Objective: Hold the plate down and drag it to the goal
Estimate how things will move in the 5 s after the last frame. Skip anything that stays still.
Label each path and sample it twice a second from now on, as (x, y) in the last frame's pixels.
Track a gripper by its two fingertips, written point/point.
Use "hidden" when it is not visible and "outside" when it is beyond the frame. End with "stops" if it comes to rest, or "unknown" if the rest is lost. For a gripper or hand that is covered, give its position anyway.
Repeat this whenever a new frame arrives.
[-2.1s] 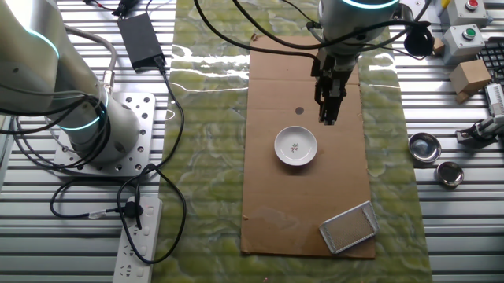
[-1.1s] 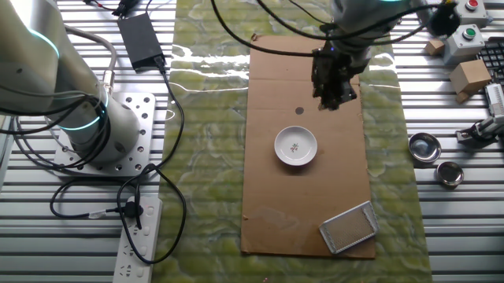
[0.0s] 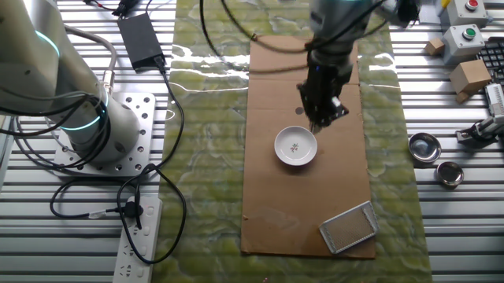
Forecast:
gripper: (315, 131)/(315, 131) (318, 139)/(318, 139) (316, 143)/(316, 143) (316, 144)/(316, 144) (318, 144)/(318, 144) (317, 144)/(317, 144) (315, 152)/(315, 152) (309, 154)/(309, 154) (302, 154)/(302, 154) stops

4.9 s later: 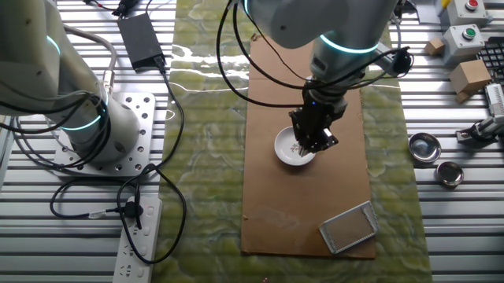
small white plate: (295, 145) (295, 145) (295, 145) (295, 145) (295, 146) (296, 147) (297, 149) (298, 151) (298, 153) (300, 155) (302, 158)
gripper: (303, 154)/(303, 154) (301, 154)/(301, 154) (300, 154)/(300, 154) (301, 156)/(301, 156) (302, 157)/(302, 157) (301, 158)/(301, 158) (300, 163)/(300, 163) (302, 164)/(302, 164) (304, 166)/(304, 166) (307, 169)/(307, 169) (309, 172)/(309, 172)

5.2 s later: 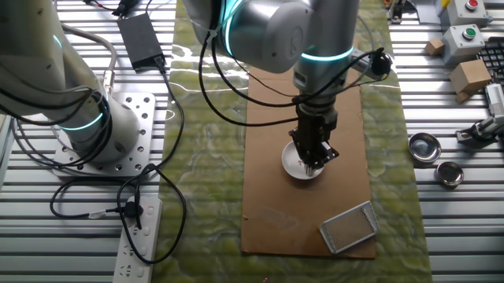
small white plate: (303, 160) (307, 165) (311, 170) (313, 173) (315, 178) (317, 181) (320, 186) (324, 190) (327, 192) (329, 194) (331, 197)
gripper: (311, 173)/(311, 173) (315, 179)/(315, 179) (319, 185)/(319, 185) (321, 187)/(321, 187) (324, 192)/(324, 192) (327, 196)/(327, 196) (330, 200)/(330, 200) (334, 203)/(334, 203) (336, 205)/(336, 205) (339, 208)/(339, 208) (341, 210)/(341, 210)

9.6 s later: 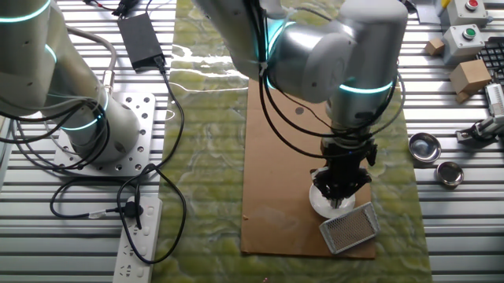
gripper: (335, 206)/(335, 206) (337, 207)/(337, 207) (338, 207)/(338, 207) (340, 207)/(340, 207) (341, 210)/(341, 210) (342, 211)/(342, 211) (343, 213)/(343, 213) (345, 214)/(345, 214) stops

